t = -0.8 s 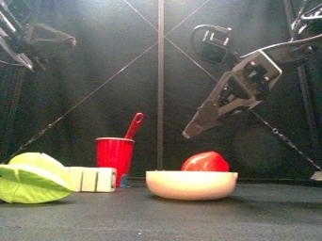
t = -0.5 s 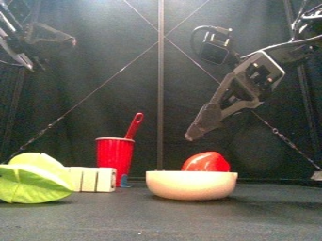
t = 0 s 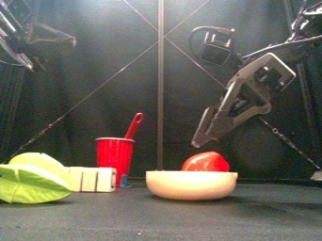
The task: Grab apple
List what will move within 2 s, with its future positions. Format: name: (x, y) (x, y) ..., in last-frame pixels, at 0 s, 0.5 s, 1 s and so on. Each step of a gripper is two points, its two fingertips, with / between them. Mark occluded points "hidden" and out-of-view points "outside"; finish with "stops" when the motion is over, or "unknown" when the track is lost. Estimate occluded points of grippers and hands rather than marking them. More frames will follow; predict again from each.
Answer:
right gripper: (197, 146)/(193, 143) (202, 156)/(192, 150) (207, 167)/(192, 157) (211, 177)/(192, 164) (207, 177)/(191, 165)

